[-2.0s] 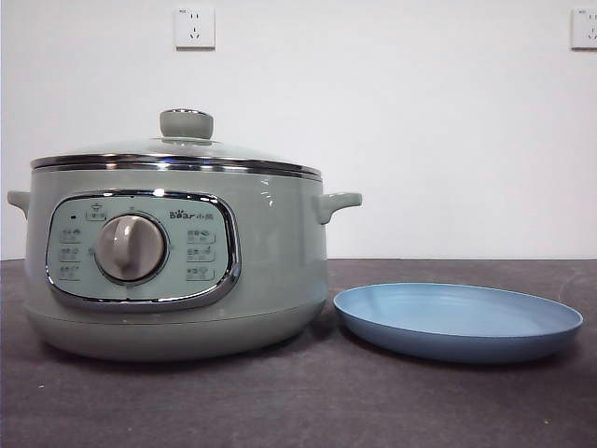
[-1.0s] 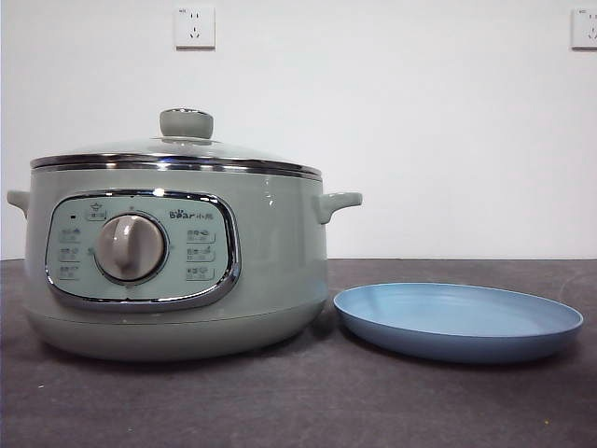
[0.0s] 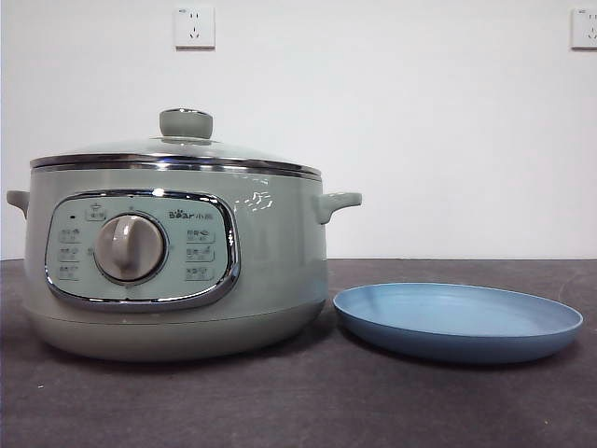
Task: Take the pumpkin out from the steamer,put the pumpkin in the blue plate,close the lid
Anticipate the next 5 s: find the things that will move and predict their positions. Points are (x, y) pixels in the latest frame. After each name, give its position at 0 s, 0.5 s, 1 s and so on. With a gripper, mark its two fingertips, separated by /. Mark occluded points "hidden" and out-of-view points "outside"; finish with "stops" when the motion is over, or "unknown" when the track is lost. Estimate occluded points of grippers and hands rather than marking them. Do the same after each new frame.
glass lid with knob: (176, 148) (176, 148) (176, 148) (176, 148) (176, 148) (176, 148) (176, 147) (174, 142) (133, 71) hidden hidden
left gripper: outside outside outside (59, 26)/(100, 5) (144, 65)/(199, 33) (162, 134)/(221, 118) (163, 134)/(217, 125) (161, 125)/(209, 119) outside outside outside
right gripper: outside outside outside outside outside outside outside outside (499, 1)/(565, 53) (414, 3)/(483, 66) (260, 21)/(340, 81)

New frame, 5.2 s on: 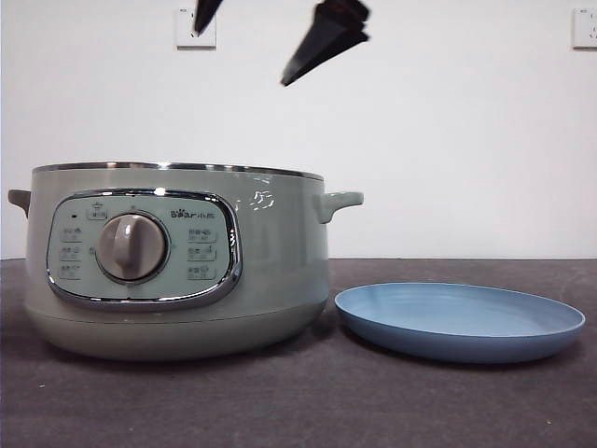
glass lid with knob: hidden hidden hidden hidden hidden hidden hidden hidden hidden (147, 98) (171, 133)
orange pumpkin: hidden hidden hidden (357, 80) (514, 112) (466, 251) (460, 294) stops
left gripper: outside outside outside outside outside outside outside outside outside (142, 57)/(188, 61) (163, 110)/(208, 109)
right gripper: (197, 34)/(284, 84) (150, 184)/(231, 203) (165, 172)/(245, 182) (310, 86)/(396, 77) (464, 126)/(554, 102) (417, 257)/(502, 244) (411, 300)/(495, 285) (399, 271)/(489, 266) outside outside outside

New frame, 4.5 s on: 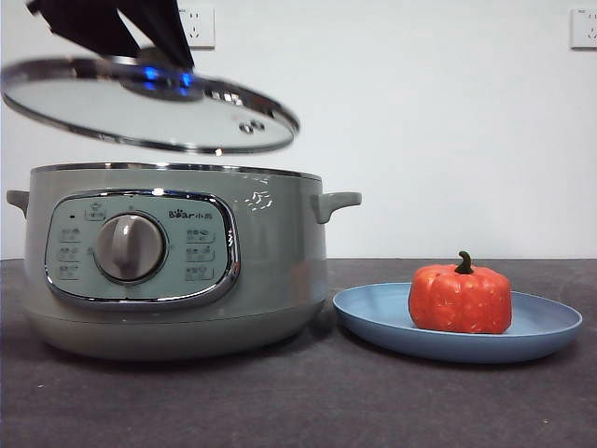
glass lid with knob: (150, 104) (172, 135) (180, 148) stops
left gripper: (145, 63)/(191, 67) (164, 113)/(209, 112) (170, 132)/(215, 129) (163, 132)/(215, 124) (128, 78)/(169, 66) (83, 24)/(101, 13) (49, 37)/(56, 28) (24, 44)/(31, 35) outside outside outside
right gripper: outside outside outside outside outside outside (556, 36)/(561, 47) (565, 61)/(571, 72) (569, 69)/(576, 81) stops

